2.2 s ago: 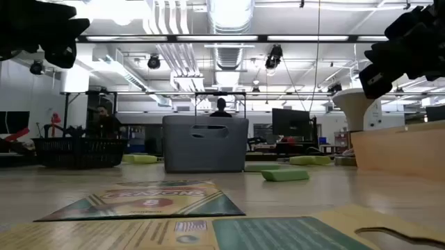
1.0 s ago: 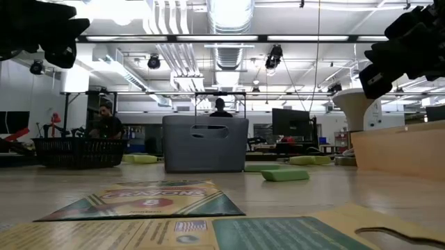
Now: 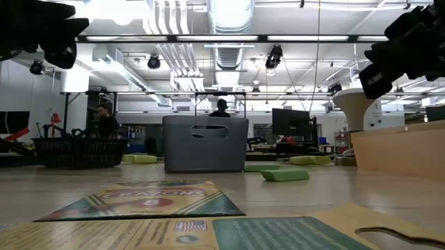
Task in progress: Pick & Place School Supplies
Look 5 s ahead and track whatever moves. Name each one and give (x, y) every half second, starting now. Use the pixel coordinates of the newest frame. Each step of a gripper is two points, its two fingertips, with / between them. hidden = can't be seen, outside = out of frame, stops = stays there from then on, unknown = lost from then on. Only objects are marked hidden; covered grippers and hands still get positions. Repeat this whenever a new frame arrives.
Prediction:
robot's left gripper: (88, 30)/(76, 19) (88, 30)/(77, 13) (93, 33)/(83, 18) (96, 9)/outside (119, 13)/(114, 5) (128, 44)/(125, 38) (116, 82)/(110, 75) (89, 140)/(80, 134) (97, 116)/(86, 102) (88, 143)/(81, 135) (100, 144)/(98, 134)
robot's right gripper: (372, 49)/(366, 54) (372, 49)/(365, 54) (375, 49)/(369, 52) (374, 1)/(367, 6) outside/(341, 5) (349, 9)/(339, 15) (320, 16)/(309, 23) (299, 37)/(288, 45) (237, 93)/(228, 100) (211, 128)/(205, 132) (214, 140)/(209, 143)

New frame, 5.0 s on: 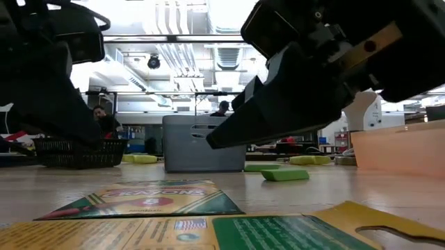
yellow and green crayon box: (152, 197) (152, 197) (152, 197) (152, 197) (152, 197) (152, 197) (152, 197) (145, 197) (138, 198) (157, 198) (161, 198)
robot's left gripper: (100, 144)/(98, 134) (87, 171)/(101, 153) (83, 161)/(99, 139) (98, 147)/(115, 123) (89, 201)/(113, 174) (91, 194)/(113, 169) (97, 191)/(118, 167) (100, 190)/(122, 166) (101, 189)/(123, 164) (104, 187)/(126, 162) (105, 186)/(127, 160)
robot's right gripper: (214, 140)/(209, 143) (220, 179)/(216, 180) (206, 163)/(202, 164) (209, 172)/(205, 173) (209, 173)/(206, 173) (212, 176)/(208, 176) (213, 174)/(208, 174) (208, 175)/(204, 175) (204, 192)/(200, 191) (222, 193)/(217, 193) (232, 207)/(227, 206)

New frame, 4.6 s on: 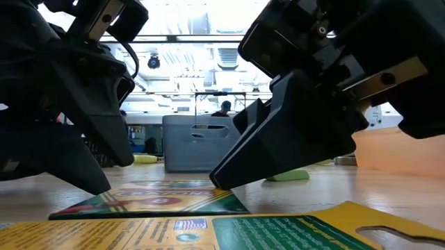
yellow and green crayon box: (158, 198) (161, 198) (164, 198) (165, 197) (163, 196) (160, 195) (160, 195) (160, 195) (160, 193) (159, 190) (157, 186)
robot's left gripper: (104, 186)/(126, 161) (105, 186)/(127, 160) (106, 185)/(128, 159) (109, 180)/(132, 153) (110, 180)/(132, 153) (113, 180)/(135, 153) (112, 188)/(134, 165) (120, 189)/(142, 165) (131, 185)/(152, 160) (138, 183)/(159, 159) (152, 200)/(174, 173)
robot's right gripper: (225, 197)/(220, 196) (235, 212)/(230, 210) (240, 220)/(235, 218) (244, 223)/(238, 220) (243, 223)/(238, 221) (245, 225)/(240, 223) stops

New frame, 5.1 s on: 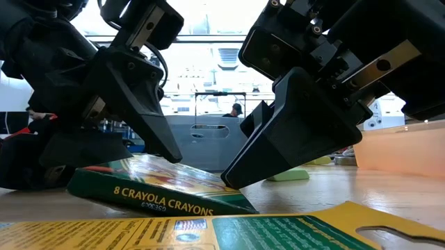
yellow and green crayon box: (157, 186) (159, 190) (163, 189) (165, 184) (163, 173) (161, 161) (170, 131) (187, 89) (198, 75) (200, 106) (202, 137)
robot's left gripper: (151, 200)/(173, 174) (146, 206)/(166, 182) (158, 194)/(163, 187) (160, 187)/(166, 180) (165, 174)/(170, 167) (154, 154)/(158, 149) (168, 76)/(171, 71) (175, 34)/(177, 31) (186, 67)/(188, 65) (189, 102)/(191, 101) (188, 124)/(191, 124)
robot's right gripper: (246, 227)/(241, 225) (246, 226)/(241, 225) (246, 227)/(241, 225) (247, 204)/(240, 202) (245, 158)/(239, 158) (264, 89)/(257, 92) (309, 53)/(298, 58) (316, 66)/(307, 70) (326, 79)/(316, 83) (329, 84)/(319, 87) (332, 89)/(321, 92)

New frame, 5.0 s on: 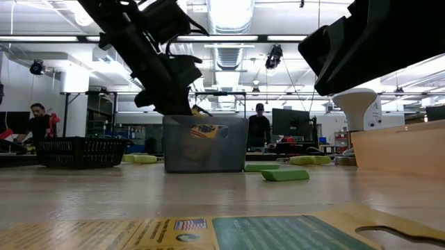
robot's left gripper: (188, 124)/(191, 124) (187, 122)/(192, 121) (206, 85)/(211, 84) (210, 11)/(214, 6) outside outside outside outside outside outside outside
robot's right gripper: (332, 89)/(321, 92) (331, 89)/(321, 92) (332, 90)/(322, 93) (340, 107)/(330, 110) outside (246, 15)/(237, 27) (246, 19)/(237, 30) (235, 33)/(228, 42) (235, 34)/(228, 43) (236, 35)/(228, 44) (238, 41)/(231, 49)

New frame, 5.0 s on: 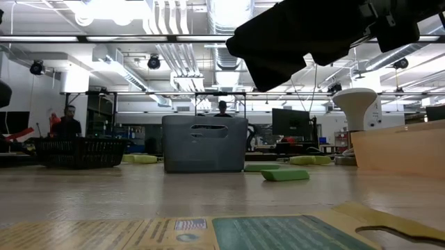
yellow and green crayon box: hidden hidden hidden (13, 194) (33, 191) (48, 187) (51, 187) (89, 190) (137, 188) (165, 184) (159, 188)
robot's left gripper: outside outside outside outside (85, 166)/(71, 165) (73, 167)/(53, 163) (68, 172)/(45, 171) (100, 201)/(75, 205) (175, 177)/(165, 180) (174, 177)/(162, 178) (217, 134)/(211, 131)
robot's right gripper: (238, 41)/(231, 49) (241, 43)/(233, 51) (241, 43)/(233, 51) (241, 43)/(233, 52) (242, 45)/(234, 54) (242, 46)/(234, 55) (245, 53)/(237, 61) (245, 52)/(237, 61) (245, 53)/(237, 61) (259, 84)/(251, 91) (259, 85)/(251, 92)

